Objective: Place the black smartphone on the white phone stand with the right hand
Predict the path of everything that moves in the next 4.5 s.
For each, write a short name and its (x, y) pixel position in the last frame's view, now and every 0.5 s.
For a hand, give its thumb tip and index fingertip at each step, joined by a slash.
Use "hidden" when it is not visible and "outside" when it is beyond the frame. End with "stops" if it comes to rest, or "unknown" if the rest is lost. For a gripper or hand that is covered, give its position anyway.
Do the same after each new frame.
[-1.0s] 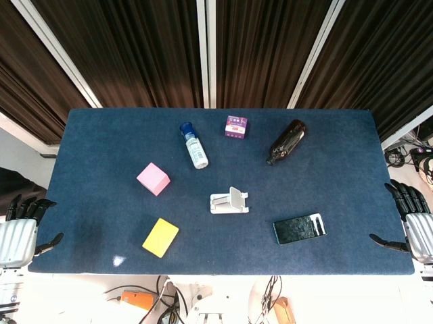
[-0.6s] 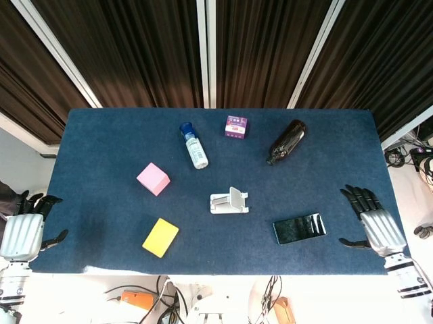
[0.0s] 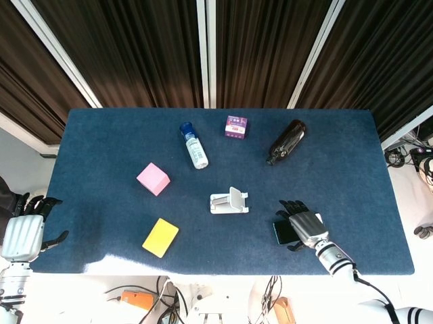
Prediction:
black smartphone: (300, 229) (300, 229) (297, 226) (284, 223) (275, 217) (264, 199) (246, 190) (238, 192) (233, 196) (233, 195)
right robot hand: (288, 247)/(276, 213) (286, 245)/(275, 215) (281, 241)/(272, 214) (267, 237)/(262, 209) (259, 232)/(255, 204) (251, 213)/(245, 182) (234, 202)/(229, 175) (228, 205)/(222, 178) (226, 209)/(218, 173) (236, 210)/(231, 163)

